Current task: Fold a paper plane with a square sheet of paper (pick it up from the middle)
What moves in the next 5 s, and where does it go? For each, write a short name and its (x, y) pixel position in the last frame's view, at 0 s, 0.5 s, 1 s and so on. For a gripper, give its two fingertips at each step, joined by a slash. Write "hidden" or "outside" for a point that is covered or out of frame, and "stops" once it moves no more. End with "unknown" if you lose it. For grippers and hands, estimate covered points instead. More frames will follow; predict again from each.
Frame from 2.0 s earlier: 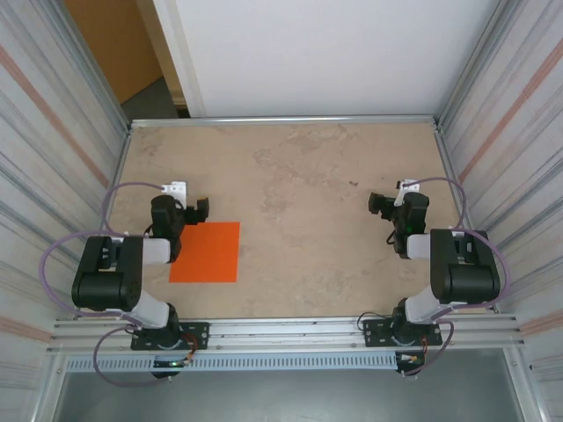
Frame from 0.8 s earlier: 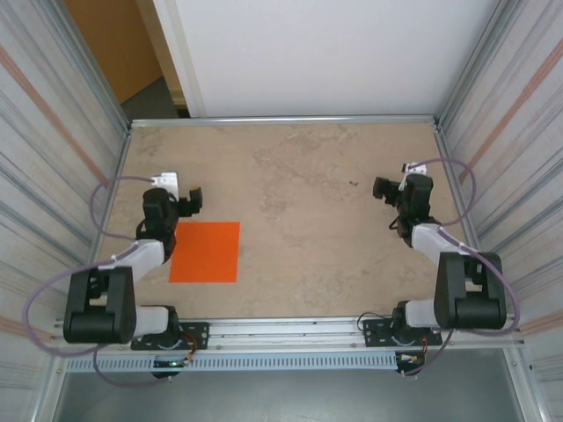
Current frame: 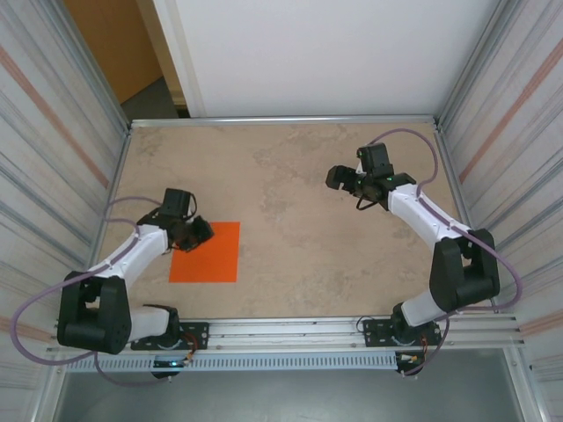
orange paper sheet: (205, 251) (209, 249) (252, 224) (262, 218) (273, 212) (271, 212) (273, 207) (274, 206) (275, 205) (271, 206) (270, 205)
robot's left gripper: (207, 237)/(211, 234) (225, 257)/(225, 257) (267, 231)/(267, 231) (280, 205)/(284, 202) (258, 206)/(259, 205) (257, 214)/(257, 214) (262, 214)/(264, 212) (271, 212)/(278, 207) (270, 209)/(281, 200) (268, 211)/(280, 203) (266, 213)/(272, 209)
robot's right gripper: (332, 179)/(357, 187) (329, 180)/(354, 188) (328, 180)/(352, 190) (312, 197)/(327, 204) (295, 203)/(302, 205) (295, 206)/(299, 208) (291, 205)/(295, 207) (288, 204)/(292, 205) (288, 204)/(292, 206) (281, 206)/(285, 208) (291, 203)/(298, 208)

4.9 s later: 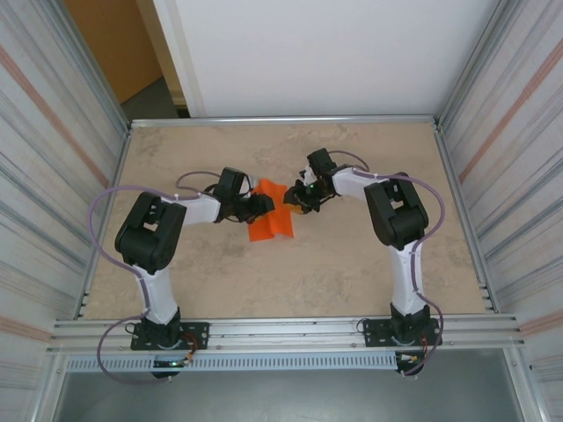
orange paper sheet: (269, 209) (275, 186) (280, 184) (283, 182) (284, 184) (288, 193) (292, 201) (295, 213) (309, 222) (310, 224) (299, 218)
robot's left gripper: (266, 214)/(274, 209) (268, 191)/(271, 189) (276, 185)/(278, 183) (276, 187)/(278, 185) (276, 187)/(278, 185) (269, 190)/(275, 183) (232, 193)/(247, 179) (251, 216)/(267, 206) (272, 225)/(286, 219) (278, 223)/(292, 218) (256, 218)/(270, 208)
robot's right gripper: (284, 205)/(289, 208) (304, 175)/(316, 186) (292, 178)/(301, 187) (293, 179)/(298, 184) (289, 178)/(292, 181) (296, 181)/(296, 181) (314, 177)/(314, 177) (288, 204)/(288, 204) (296, 212)/(296, 212) (304, 217)/(304, 217) (287, 207)/(287, 207)

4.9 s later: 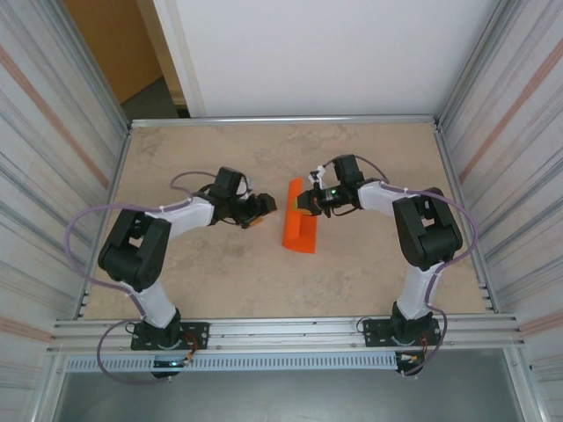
robot's left gripper: (263, 219)/(277, 210) (262, 223)/(276, 214) (280, 227)/(295, 220) (285, 221)/(296, 217) (285, 224)/(294, 222) (285, 225)/(296, 224) (284, 227)/(297, 227) stops
robot's right gripper: (292, 208)/(292, 208) (293, 214)/(293, 214) (302, 217)/(302, 217) (304, 221)/(304, 221) (305, 219)/(308, 222) (327, 216)/(331, 220) (327, 218)/(331, 222) (329, 220)/(333, 224) (329, 219)/(333, 223) (316, 217)/(318, 218) (310, 220)/(311, 220)

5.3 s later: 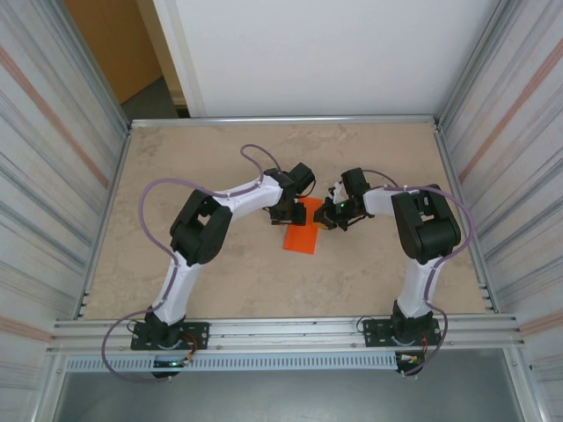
robot's left gripper: (284, 228)/(298, 229) (285, 225)/(299, 225) (306, 217)/(309, 217) (305, 226)/(305, 226) (291, 225)/(291, 225) (290, 218)/(290, 217) (295, 219)/(295, 219) (277, 213)/(277, 213) (294, 212)/(294, 212) (281, 208)/(281, 208) (292, 203)/(292, 203)

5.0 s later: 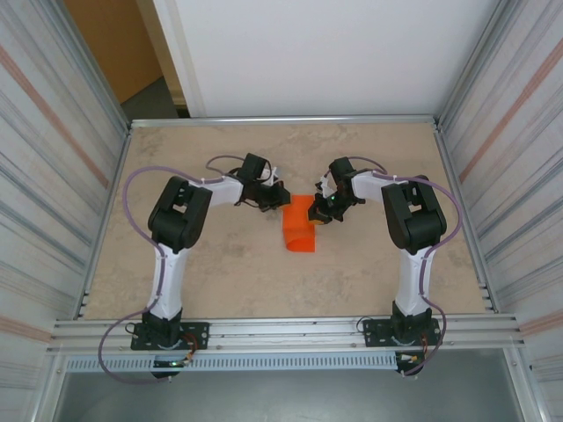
robot's left gripper: (290, 203)/(291, 203) (286, 198)/(286, 198) (292, 200)/(292, 199) (280, 193)/(280, 193) (298, 230)/(299, 230) (286, 241)/(286, 241) (289, 228)/(289, 228) (291, 233)/(291, 233) (286, 239)/(286, 239) (296, 242)/(296, 242) (276, 261)/(276, 261)

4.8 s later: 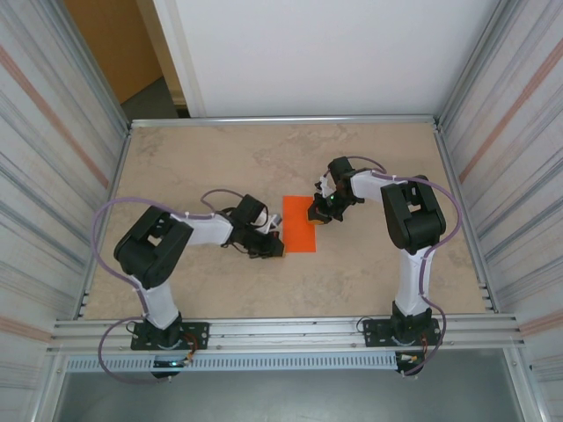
robot's left gripper: (284, 256)/(284, 256) (280, 241)/(283, 240) (294, 218)/(298, 217) (286, 220)/(290, 218) (287, 220)/(290, 218) (286, 219)/(289, 218) (287, 220)/(289, 218) (289, 218)/(294, 215) (286, 215)/(290, 213) stops
robot's right gripper: (309, 223)/(309, 223) (304, 219)/(310, 221) (322, 226)/(332, 232) (316, 234)/(325, 239) (312, 242)/(321, 247) stops

